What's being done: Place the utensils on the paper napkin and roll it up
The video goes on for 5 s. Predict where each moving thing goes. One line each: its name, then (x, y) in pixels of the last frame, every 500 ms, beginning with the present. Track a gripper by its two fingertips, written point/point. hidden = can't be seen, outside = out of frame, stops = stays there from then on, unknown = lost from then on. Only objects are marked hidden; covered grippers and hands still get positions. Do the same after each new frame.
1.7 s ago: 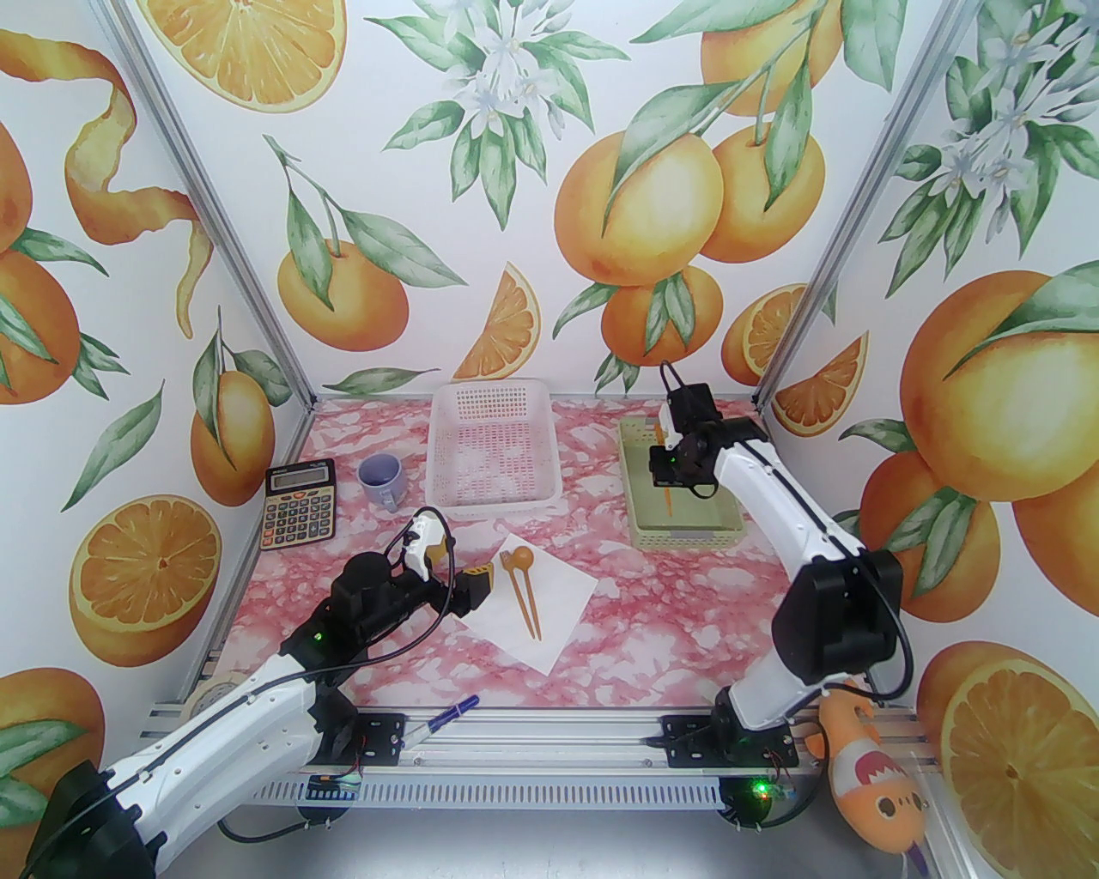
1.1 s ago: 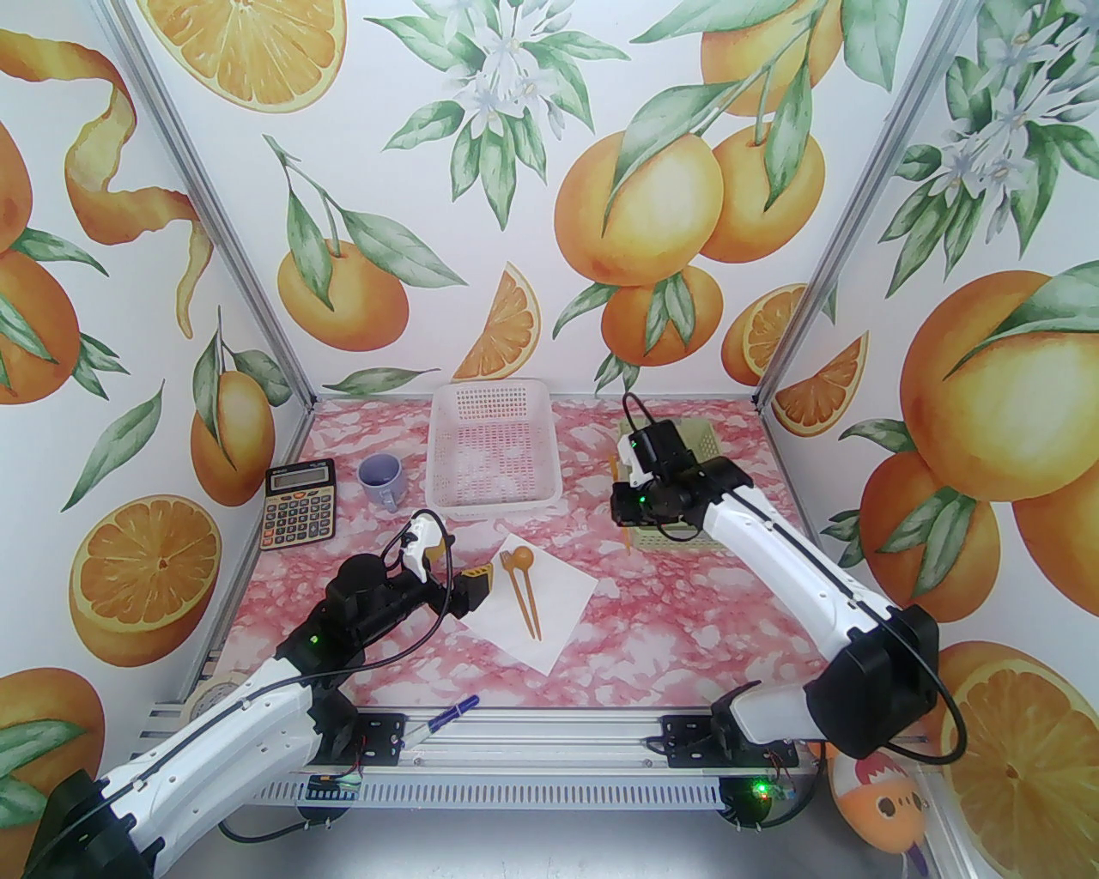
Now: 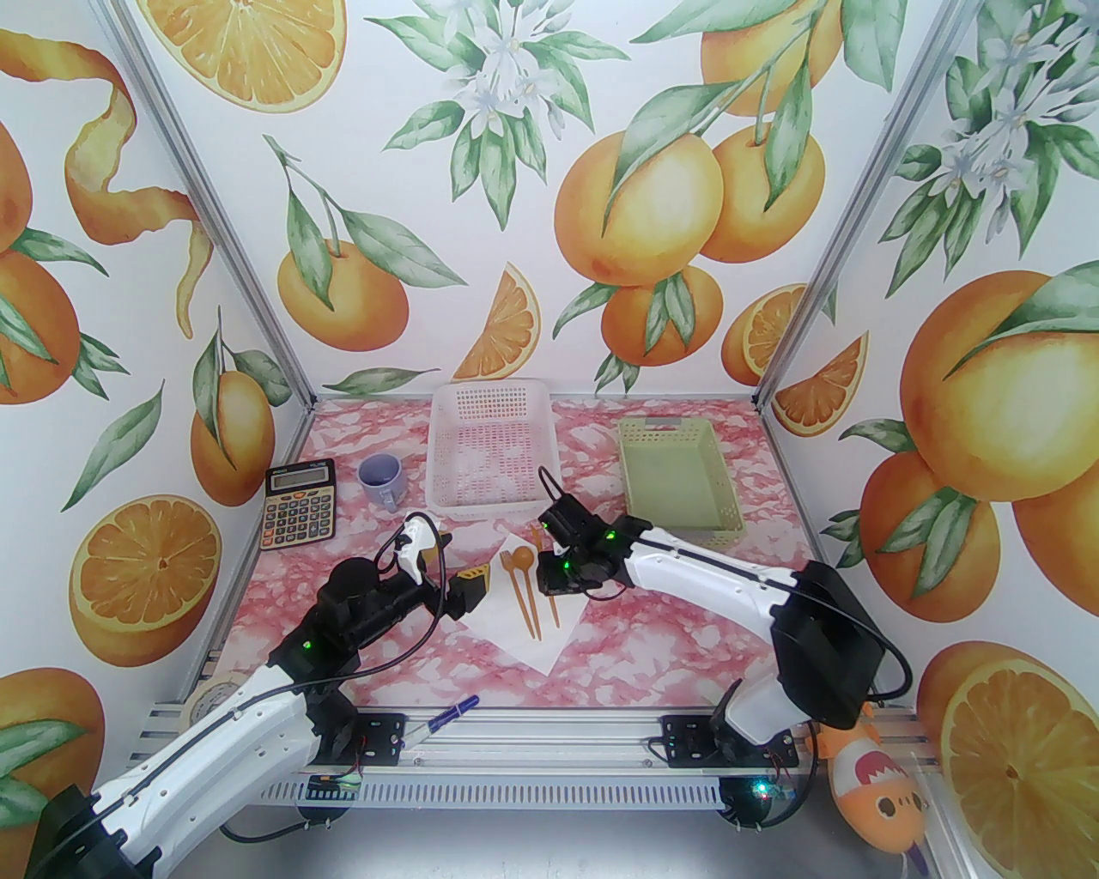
left gripper: (448, 537)/(489, 565) (447, 537)/(489, 565) (446, 537)/(489, 565) (445, 535)/(487, 566) (449, 546)/(490, 579) (470, 577)/(503, 613) (503, 610)/(517, 656) (525, 633)/(526, 684) (529, 637)/(527, 687) (530, 640)/(524, 689) (536, 644)/(525, 690)
right gripper: (543, 575)/(549, 572) (539, 586)/(546, 583) (535, 591)/(544, 587) (532, 590)/(544, 584) (546, 571)/(558, 561) (583, 542)/(592, 528) (618, 534)/(626, 519) (639, 529)/(648, 514) stops

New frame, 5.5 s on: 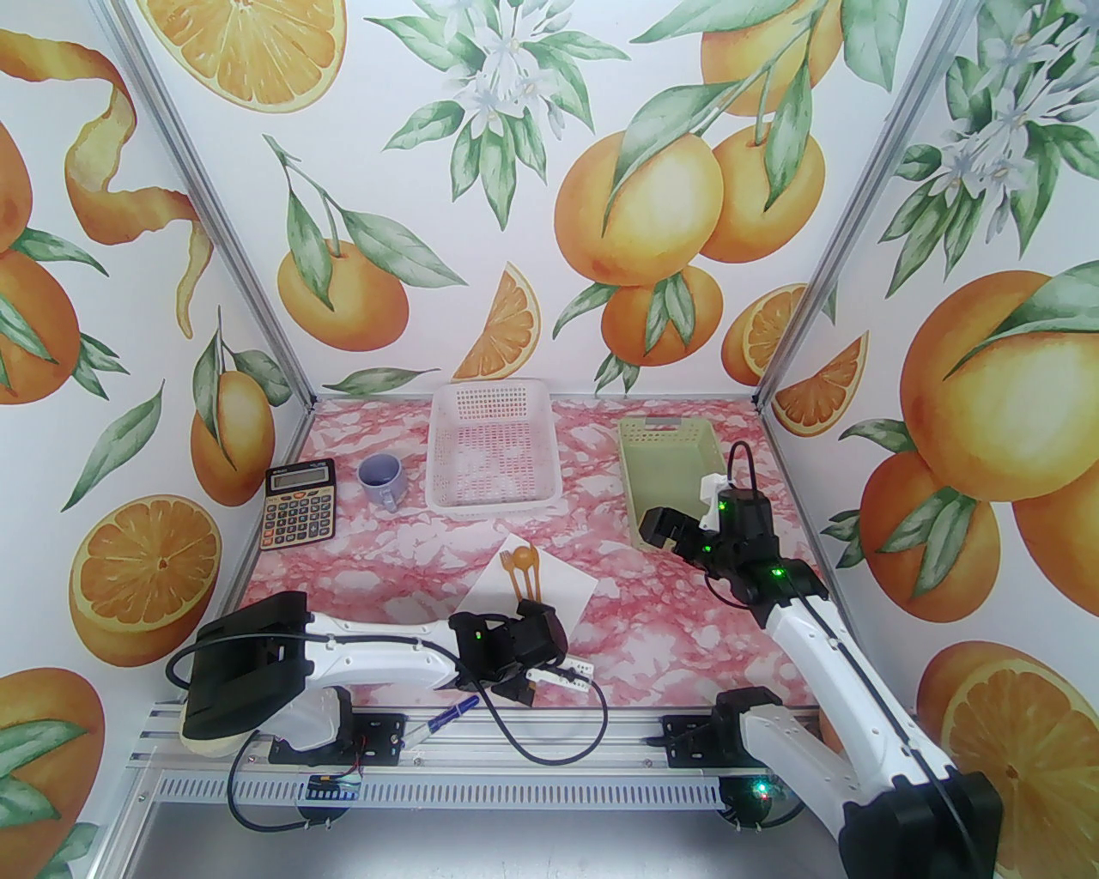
left gripper: (543, 651)/(532, 690) (540, 665)/(536, 674) (543, 652)/(539, 661) (545, 647)/(543, 656) (548, 642)/(547, 652) (549, 638)/(550, 648) (549, 635)/(550, 645) (548, 632)/(551, 643) (546, 630)/(550, 640) (546, 630)/(549, 640) (534, 599)/(553, 630)
right gripper: (642, 536)/(651, 520) (642, 536)/(651, 520) (640, 537)/(649, 522) (635, 557)/(642, 541) (630, 577)/(636, 560) (620, 596)/(625, 578) (603, 613)/(607, 594) (586, 630)/(589, 610) (568, 637)/(574, 616) (562, 637)/(568, 618) (561, 635)/(567, 623)

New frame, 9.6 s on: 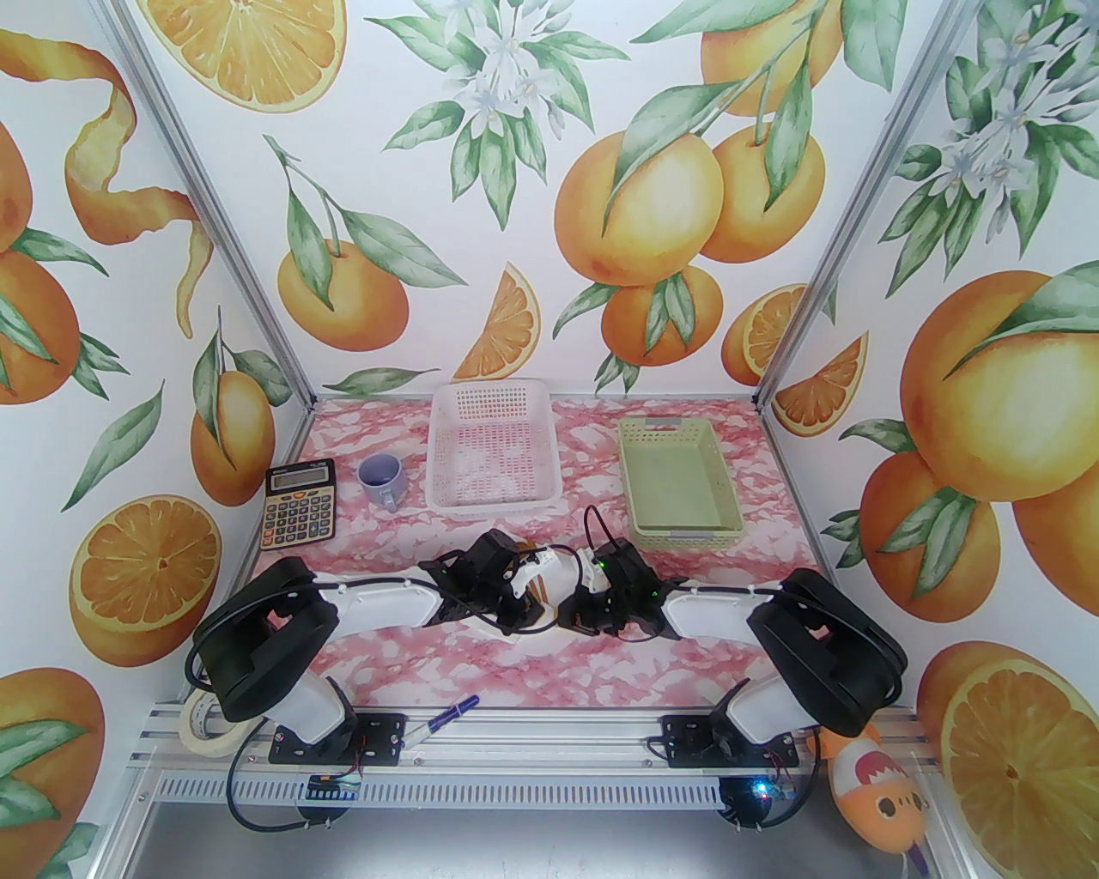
left gripper: (532, 599)/(544, 615) (522, 604)/(540, 628) (515, 606)/(537, 639) (521, 607)/(539, 635) (525, 619)/(536, 636) (528, 626)/(536, 637) (529, 628)/(536, 637) (529, 628)/(536, 637) (529, 628)/(536, 637) (529, 628)/(536, 637) (520, 619)/(534, 638)

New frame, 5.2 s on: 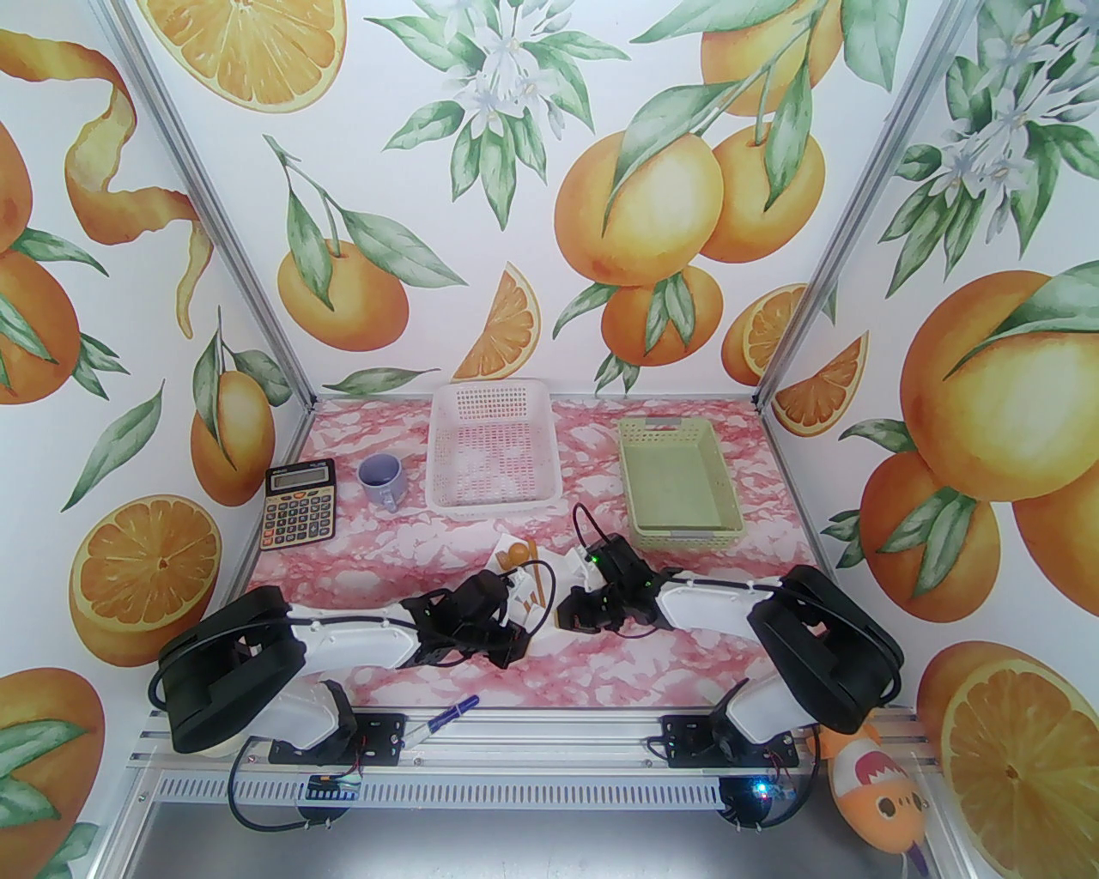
left gripper: (512, 613)/(531, 640) (486, 606)/(515, 635) (501, 599)/(531, 625) (509, 605)/(529, 624) (516, 611)/(528, 624) stops
right gripper: (556, 625)/(560, 615) (556, 625)/(560, 615) (556, 625)/(560, 615) (556, 618)/(559, 606) (555, 612)/(558, 597) (559, 598)/(562, 582) (566, 582)/(569, 564) (565, 576)/(569, 561) (555, 575)/(558, 565) stops

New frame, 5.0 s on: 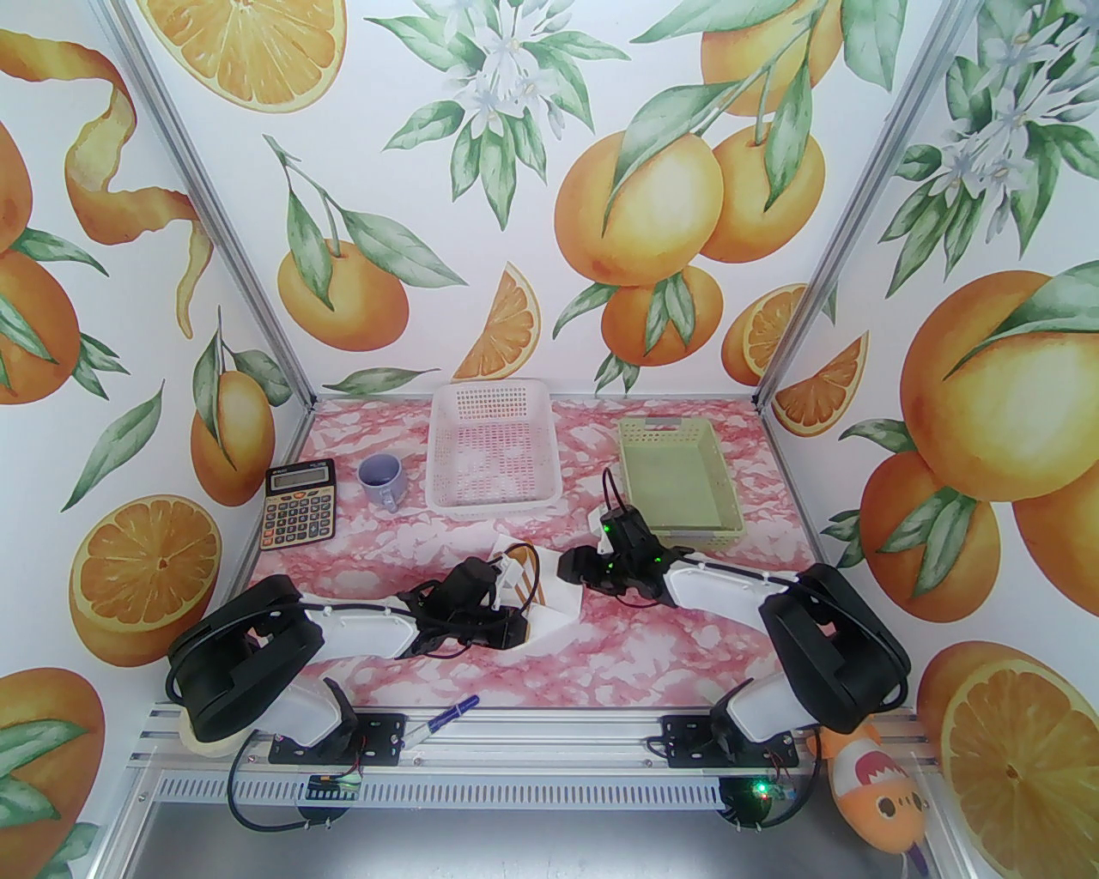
right gripper: (560, 577)/(563, 568) (568, 576)/(571, 564) (574, 576)/(577, 561) (560, 576)/(563, 563) (561, 580)/(564, 569) (561, 585)/(565, 575) (561, 593)/(565, 582) (560, 605)/(563, 593) (563, 613)/(566, 601) stops

